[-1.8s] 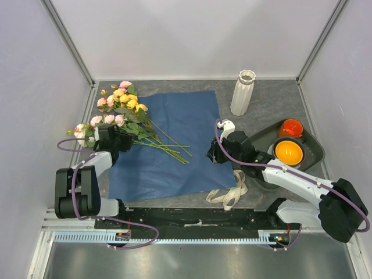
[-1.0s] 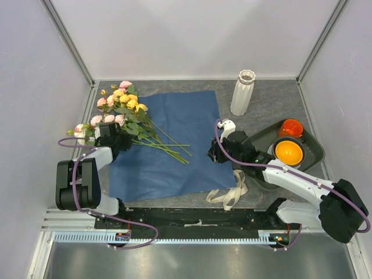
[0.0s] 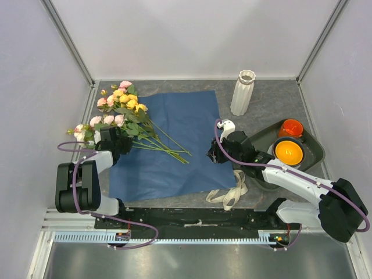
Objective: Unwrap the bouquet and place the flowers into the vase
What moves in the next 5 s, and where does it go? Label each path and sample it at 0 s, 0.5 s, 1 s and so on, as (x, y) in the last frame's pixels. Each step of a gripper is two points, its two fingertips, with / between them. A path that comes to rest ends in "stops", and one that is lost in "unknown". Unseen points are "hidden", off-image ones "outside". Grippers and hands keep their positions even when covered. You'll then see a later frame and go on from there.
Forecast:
pink rose stem with white bud: (129, 134) (128, 131) (145, 123) (160, 121) (174, 129) (185, 132) (189, 127) (217, 87) (248, 48) (262, 31) (264, 24)
robot's left gripper: (131, 143)/(132, 139) (129, 135)/(129, 135) (137, 122)/(137, 122) (177, 144)/(177, 144) (182, 150)/(182, 150) (184, 154)/(184, 154) (176, 145)/(183, 151) (141, 131)/(156, 136) (134, 136)/(150, 138) stops
robot's right gripper: (207, 154)/(213, 151) (207, 154)/(213, 151) (202, 155)/(209, 152) (186, 149)/(193, 142) (180, 142)/(183, 138) (180, 141)/(181, 141) (185, 136)/(185, 136) (207, 98)/(207, 98) (250, 51)/(250, 51) (260, 38)/(260, 38) (271, 17)/(271, 17)

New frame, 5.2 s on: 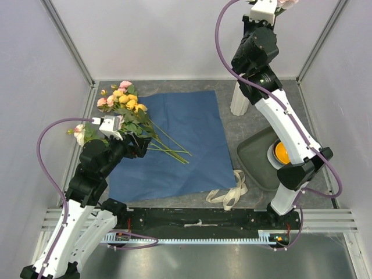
pink rose stem with white bud: (263, 22) (263, 39) (258, 52) (255, 56) (256, 58) stops
cream rose stem: (117, 142) (117, 142) (117, 142) (117, 142) (117, 142) (117, 142) (117, 142) (117, 142) (117, 142) (117, 142) (114, 132)
robot's left gripper: (135, 135)/(150, 137) (134, 135)/(149, 136) (135, 135)/(150, 137) (135, 135)/(150, 136) (134, 134)/(149, 135) (136, 134)/(150, 135) (139, 147)/(151, 141) (132, 158)/(134, 148) (125, 156)/(125, 148) (125, 146)/(125, 141) (119, 134)/(119, 134)
robot's right gripper: (270, 17)/(270, 17) (267, 33)/(267, 33) (256, 56)/(256, 56) (252, 62)/(253, 62) (244, 65)/(259, 66) (246, 79)/(269, 83) (182, 153)/(199, 143) (185, 158)/(202, 147) (189, 158)/(206, 147) stops

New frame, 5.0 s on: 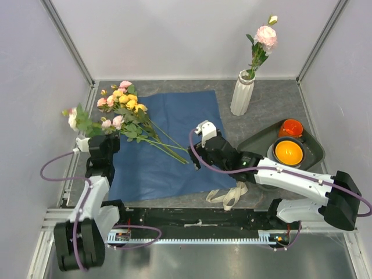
cream rose stem: (113, 131) (144, 96) (178, 113) (184, 116) (203, 86) (223, 57) (242, 28) (255, 23) (252, 40) (247, 47) (235, 50)
robot's left gripper: (118, 132)/(118, 132) (148, 112)/(148, 112) (170, 129)/(170, 129) (173, 133)/(173, 133) (170, 117)/(177, 121) (165, 130)/(174, 134) (165, 127)/(174, 131) stops
robot's right gripper: (191, 157)/(209, 146) (180, 135)/(195, 124) (169, 129)/(179, 124) (174, 121)/(175, 121) (202, 95)/(202, 95) (258, 33)/(258, 33) (257, 16)/(257, 16) (257, 24)/(257, 24) (250, 43)/(251, 43) (237, 55)/(259, 56) (228, 92)/(249, 94)

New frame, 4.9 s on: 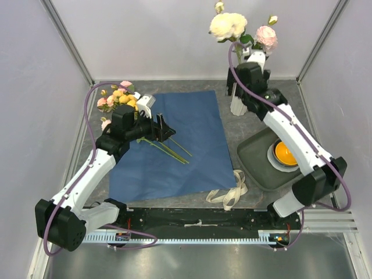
cream rose stem: (235, 50) (235, 52) (234, 55) (234, 55) (234, 55) (234, 55) (234, 55) (234, 55) (235, 54) (235, 61) (235, 60)
two-bloom pink rose stem: (137, 137) (137, 137) (137, 137) (137, 137) (136, 138) (154, 129) (174, 119) (185, 118) (233, 92) (306, 42) (285, 39)
robot's left gripper: (163, 128)/(175, 131) (156, 140)/(165, 137) (138, 147)/(141, 140) (144, 143)/(146, 138) (148, 139)/(148, 139) (139, 124)/(139, 124) (183, 138)/(183, 138) (188, 147)/(188, 147) (180, 138)/(185, 141) (170, 135)/(177, 137) (169, 136)/(176, 138)
robot's right gripper: (232, 87)/(254, 89) (207, 153)/(226, 149) (206, 144)/(224, 140) (207, 143)/(226, 139) (208, 144)/(226, 140) (204, 142)/(222, 136) (181, 142)/(191, 132) (181, 131)/(184, 129) (217, 110)/(217, 110) (291, 43)/(291, 43) (274, 33)/(274, 33)

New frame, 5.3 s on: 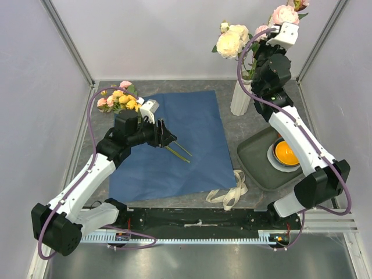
two-bloom pink rose stem: (274, 38) (266, 48) (266, 62) (265, 69) stops
peach rose stem: (135, 121) (135, 121) (135, 121) (135, 121) (135, 121) (135, 121) (135, 121) (134, 118) (119, 122) (156, 122) (175, 114)
yellow rose stem: (146, 121) (146, 121) (146, 121) (146, 121) (146, 121) (146, 121) (146, 121) (147, 118) (160, 114) (165, 114) (166, 115)
robot's left gripper: (169, 135)/(176, 137) (168, 135)/(176, 137) (167, 135)/(175, 137) (165, 134)/(173, 136) (144, 143)/(149, 136) (140, 142)/(141, 136) (140, 131)/(141, 128) (138, 122)/(138, 122) (124, 128)/(124, 128) (156, 133)/(156, 133) (169, 139)/(169, 139)
robot's right gripper: (272, 34)/(272, 34) (263, 47)/(265, 48) (247, 63)/(268, 68) (248, 97)/(268, 103) (201, 159)/(217, 156) (199, 159)/(213, 151) (204, 159)/(218, 152) (204, 160)/(220, 154) (200, 156)/(216, 150) (177, 148)/(187, 141) (169, 136)/(175, 134)

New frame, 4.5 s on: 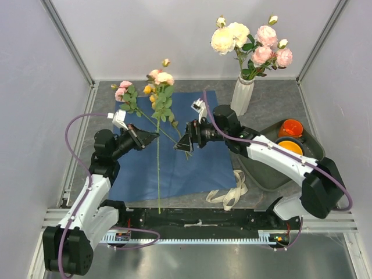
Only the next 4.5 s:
peach rose stem: (160, 121) (177, 114) (194, 106) (221, 90) (284, 39) (286, 24) (278, 30) (269, 41) (275, 51) (278, 50)
robot's left gripper: (158, 134)/(158, 134) (170, 139)/(170, 139) (171, 142)/(171, 143) (161, 139)/(171, 142) stops
robot's right gripper: (174, 148)/(184, 142) (169, 134)/(175, 132) (172, 133)/(172, 133) (210, 111)/(210, 111) (267, 51)/(267, 51) (284, 24)/(284, 24) (284, 17)/(284, 17) (263, 42)/(263, 42) (254, 57)/(262, 57) (254, 67)/(262, 67)

